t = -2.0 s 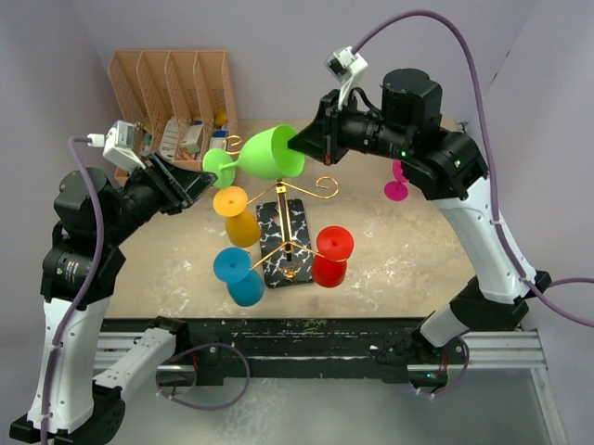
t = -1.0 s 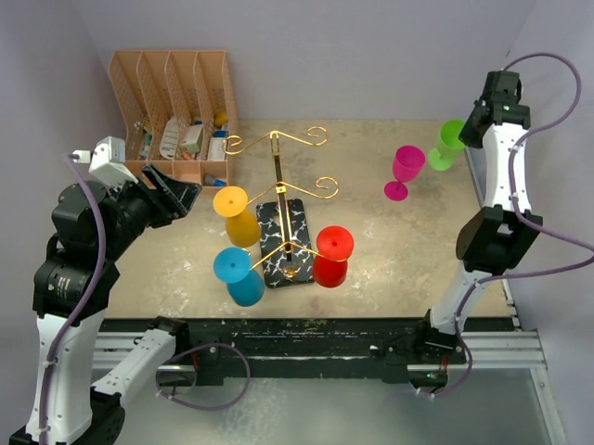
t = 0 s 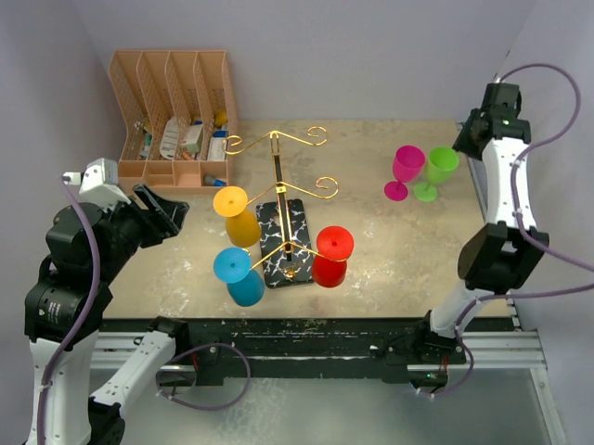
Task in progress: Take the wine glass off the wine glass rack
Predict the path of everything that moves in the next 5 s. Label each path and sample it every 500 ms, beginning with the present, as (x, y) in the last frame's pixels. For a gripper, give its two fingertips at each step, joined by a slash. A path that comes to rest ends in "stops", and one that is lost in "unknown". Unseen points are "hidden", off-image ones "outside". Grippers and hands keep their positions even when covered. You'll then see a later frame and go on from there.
yellow wine glass: (239, 219) (239, 219) (239, 219) (239, 219) (241, 217) (246, 213) (247, 208) (249, 203) (260, 190) (250, 168) (270, 116)
robot's left gripper: (166, 210)/(186, 204) (175, 210)/(195, 203) (171, 222)/(191, 215) (176, 227)/(196, 219) (177, 228)/(196, 220) (176, 229)/(196, 220) (174, 230)/(193, 221) (172, 229)/(192, 220) (173, 227)/(193, 219) (171, 224)/(191, 215) (175, 221)/(194, 212)
robot's right gripper: (459, 149)/(469, 154) (329, 114)/(334, 114) (254, 175)/(259, 174) (242, 187)/(251, 185) (234, 194)/(242, 191) (232, 195)/(239, 192) (229, 197)/(232, 196) (231, 192)/(231, 192) (248, 174)/(248, 174) (235, 155)/(235, 155) (268, 107)/(268, 107)

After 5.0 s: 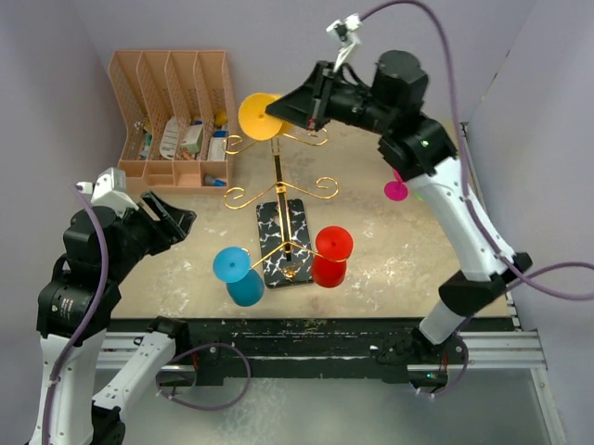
yellow wine glass: (269, 116) (326, 116) (313, 135) (290, 145) (287, 154) (277, 155) (268, 150) (272, 158) (265, 168) stops
robot's left gripper: (175, 221)/(194, 212) (217, 183)/(226, 169) (244, 185)/(241, 166) (244, 192)/(239, 177) (247, 190)/(247, 190) (246, 186)/(246, 186) (241, 177)/(241, 177) (230, 179)/(230, 179) (211, 177)/(211, 177) stops
robot's right gripper: (267, 108)/(267, 108) (307, 153)/(307, 153) (271, 194)/(271, 194) (254, 200)/(254, 200) (256, 208)/(256, 208) (267, 217)/(276, 205) (322, 185)/(340, 171) (361, 90)/(363, 90) (314, 144)/(326, 128) (301, 146)/(311, 132) (292, 151)/(300, 140)

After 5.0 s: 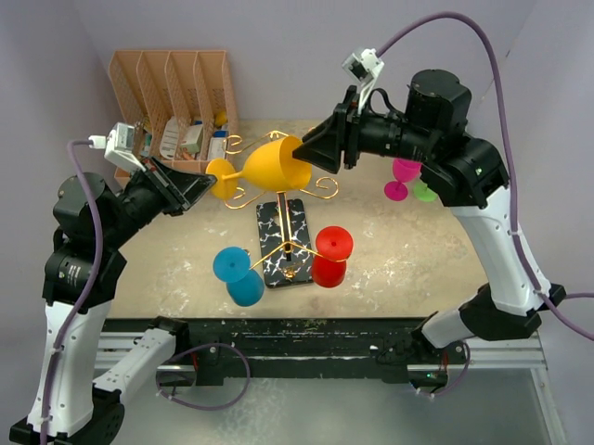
yellow wine glass: (267, 168) (277, 145) (387, 89) (375, 130) (360, 159) (362, 165) (366, 170) stops
robot's left gripper: (214, 176)/(214, 176) (212, 174)/(219, 171) (201, 181)/(213, 177) (176, 199)/(192, 196) (170, 208)/(186, 205) (169, 212)/(185, 208) stops
robot's right gripper: (293, 150)/(302, 139) (297, 133)/(297, 133) (426, 78)/(426, 78) (395, 148)/(395, 148) (379, 160)/(379, 160) (377, 166)/(377, 166) (379, 162)/(387, 161) (385, 134)/(396, 135) (350, 202)/(359, 201) (343, 236)/(349, 234) (349, 231)/(355, 229)

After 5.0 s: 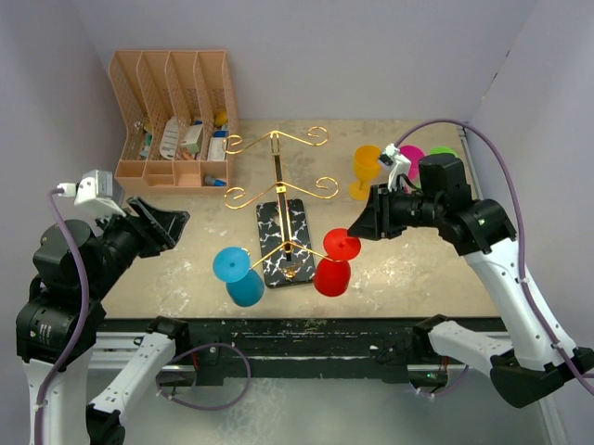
red wine glass: (336, 265) (335, 262) (335, 259) (345, 243) (348, 239) (344, 239) (338, 241) (338, 243) (345, 247) (348, 247) (350, 249)
robot's right gripper: (349, 231)/(356, 229) (350, 232)/(356, 230) (348, 236)/(355, 234) (344, 230)/(344, 230) (342, 225)/(342, 225) (334, 226)/(336, 226) (332, 231)/(335, 230) (333, 234)/(333, 234) (339, 230)/(339, 230) (346, 227)/(346, 227) (349, 232)/(349, 232)

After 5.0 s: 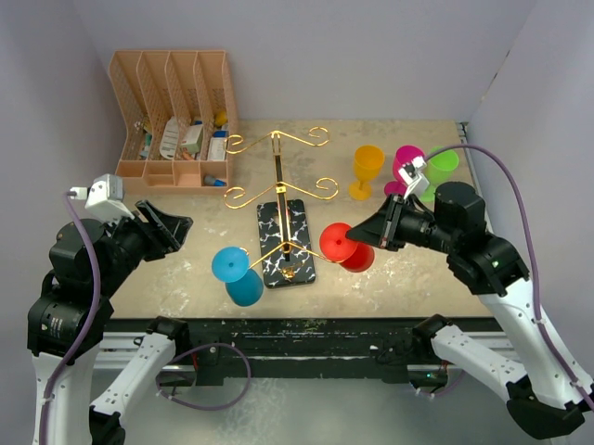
red wine glass: (350, 249) (347, 257) (339, 256) (331, 235) (365, 193) (368, 143) (330, 118) (287, 135) (279, 152) (270, 163) (265, 169)
robot's left gripper: (173, 223)/(190, 218) (173, 223)/(190, 218) (174, 223)/(191, 218) (174, 223)/(191, 219) (183, 214)/(199, 210) (216, 184)/(225, 175) (236, 180)/(238, 167) (241, 186)/(240, 171) (246, 188)/(246, 186) (245, 185)/(245, 185) (233, 180)/(233, 180)
robot's right gripper: (349, 232)/(349, 232) (346, 240)/(346, 240) (339, 240)/(339, 240) (330, 217)/(330, 217) (374, 172)/(374, 172) (353, 151)/(353, 151) (299, 156)/(299, 156) (260, 186)/(260, 186) (252, 209)/(252, 209) (274, 214)/(291, 191) (374, 130)/(374, 130)

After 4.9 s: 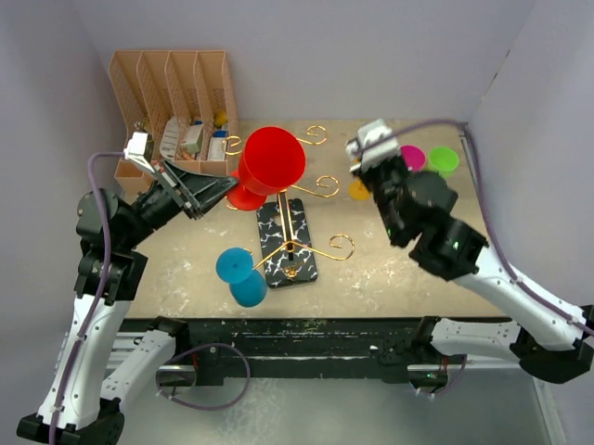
red wine glass: (267, 167) (253, 180) (252, 187) (252, 187) (293, 136) (387, 105) (413, 167) (394, 191) (383, 198) stops
robot's left gripper: (235, 179)/(235, 179) (202, 184)/(202, 184) (198, 188)/(198, 188) (197, 186)/(197, 186) (194, 187)/(203, 184) (187, 189)/(199, 185) (181, 191)/(196, 188) (171, 202)/(187, 199) (167, 218)/(184, 215) (168, 232)/(186, 228) (176, 235)/(192, 231)
robot's right gripper: (369, 139)/(370, 139) (323, 141)/(341, 129) (299, 159)/(307, 143) (275, 173)/(281, 162) (281, 157)/(281, 157) (443, 98)/(443, 98) (432, 171)/(432, 171) (410, 199)/(410, 199) (400, 199)/(400, 199) (399, 170)/(406, 171) (327, 183)/(333, 180)

